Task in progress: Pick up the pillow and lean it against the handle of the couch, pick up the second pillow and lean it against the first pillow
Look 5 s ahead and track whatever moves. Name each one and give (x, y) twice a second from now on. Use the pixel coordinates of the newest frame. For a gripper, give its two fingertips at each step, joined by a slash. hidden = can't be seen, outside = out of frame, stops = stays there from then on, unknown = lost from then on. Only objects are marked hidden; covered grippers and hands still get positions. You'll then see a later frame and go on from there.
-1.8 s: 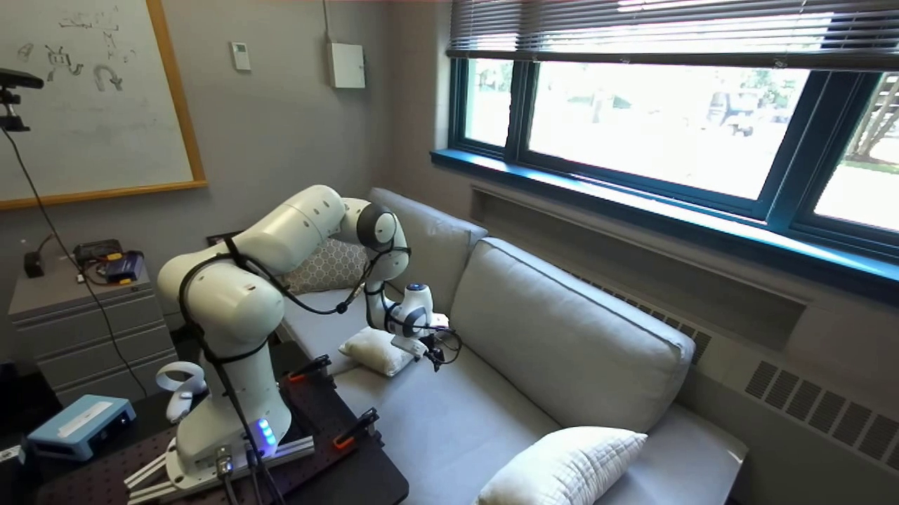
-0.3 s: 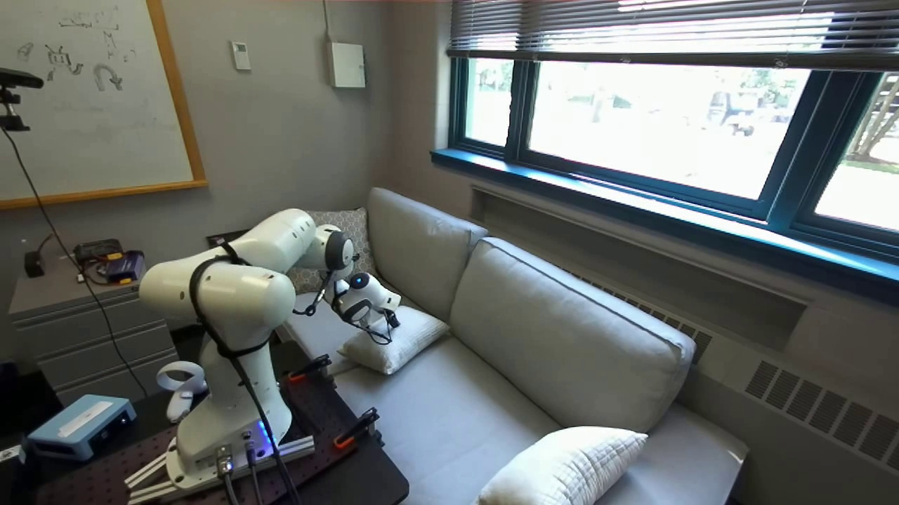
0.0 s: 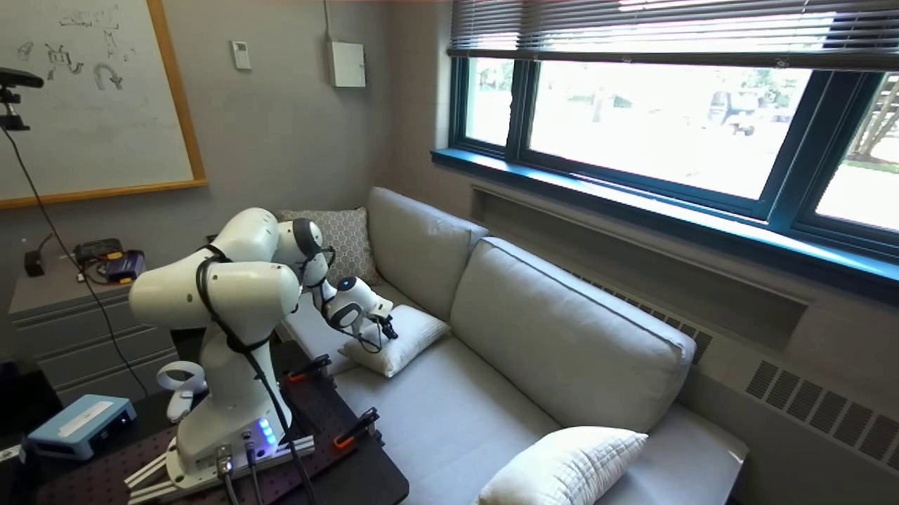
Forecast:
gripper: (395, 334)/(389, 318) (392, 348)/(390, 332) (392, 348)/(390, 332) (394, 346)/(397, 328) (401, 344)/(410, 326) (399, 333)/(413, 317) (399, 333)/(414, 317) (401, 335)/(419, 323) (413, 343)/(434, 337) (397, 342)/(418, 343) (403, 352)/(422, 361)

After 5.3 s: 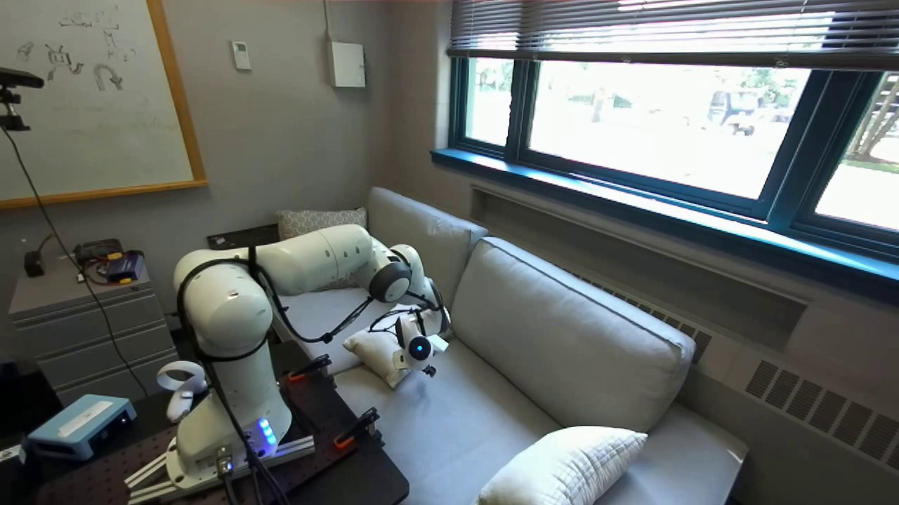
small white pillow: (396, 346) (394, 343) (393, 340) (391, 339) (391, 339) (392, 339) (392, 338) (400, 337) (420, 338) (436, 341) (432, 354)
gripper: (408, 358)/(425, 371) (413, 351)/(426, 367) (406, 344)/(419, 361) (387, 344)/(402, 358) (388, 346)/(402, 353) (395, 350)/(400, 352) (397, 347)/(400, 346) (401, 337)/(404, 336) (421, 321)/(424, 320) (439, 326)/(441, 325) (430, 339)/(432, 338)

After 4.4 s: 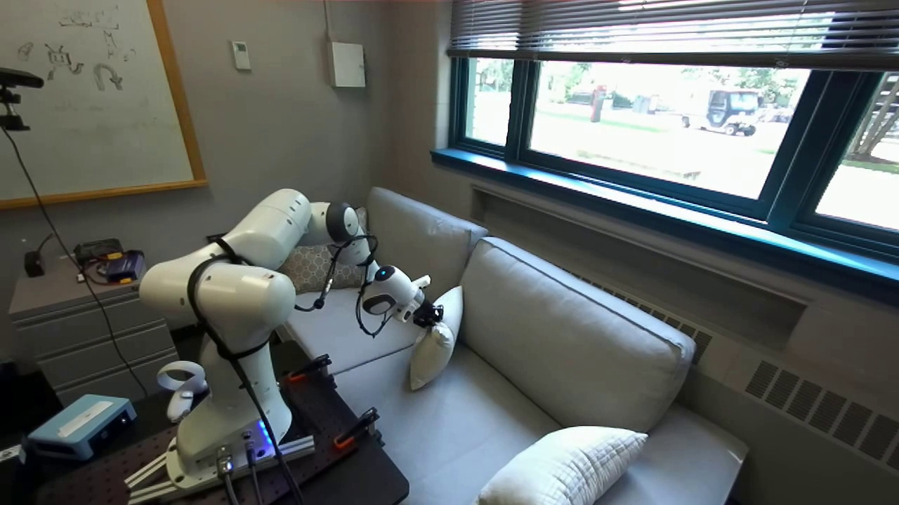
small white pillow: (437, 338) (433, 352) (428, 365) (426, 378) (427, 390) (433, 379) (455, 369) (477, 367) (494, 372) (505, 387) (503, 406)
gripper: (437, 324)/(440, 323) (434, 335)/(436, 334) (412, 356)/(414, 355) (403, 372)/(405, 372) (401, 382)/(402, 382) (417, 363)/(419, 363) (443, 345)/(446, 345) (471, 350)/(474, 350) (493, 354)/(496, 354) (511, 373)/(514, 373) (501, 396)/(503, 397)

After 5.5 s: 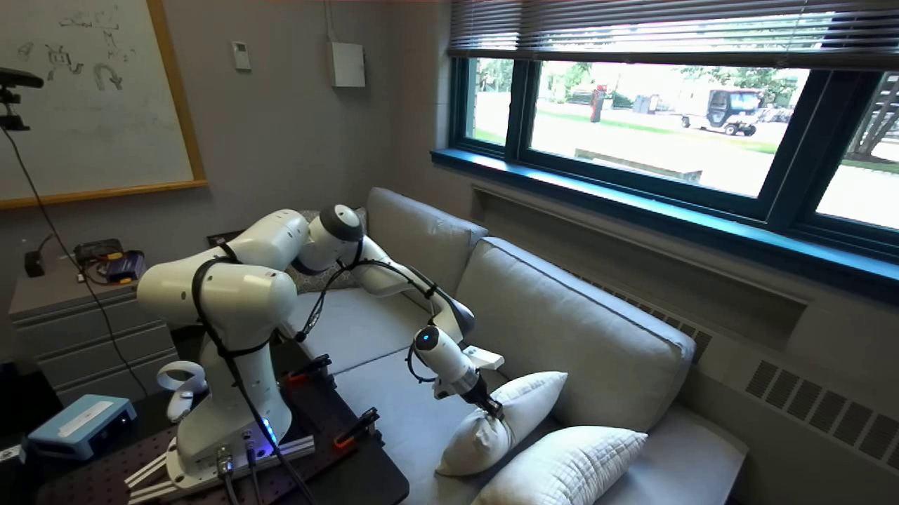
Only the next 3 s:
gripper: (497, 414)/(499, 415) (501, 417)/(504, 418) (501, 403)/(504, 404) (501, 408)/(503, 409) (511, 423)/(515, 425) (513, 420)/(530, 427) (512, 414)/(534, 422)

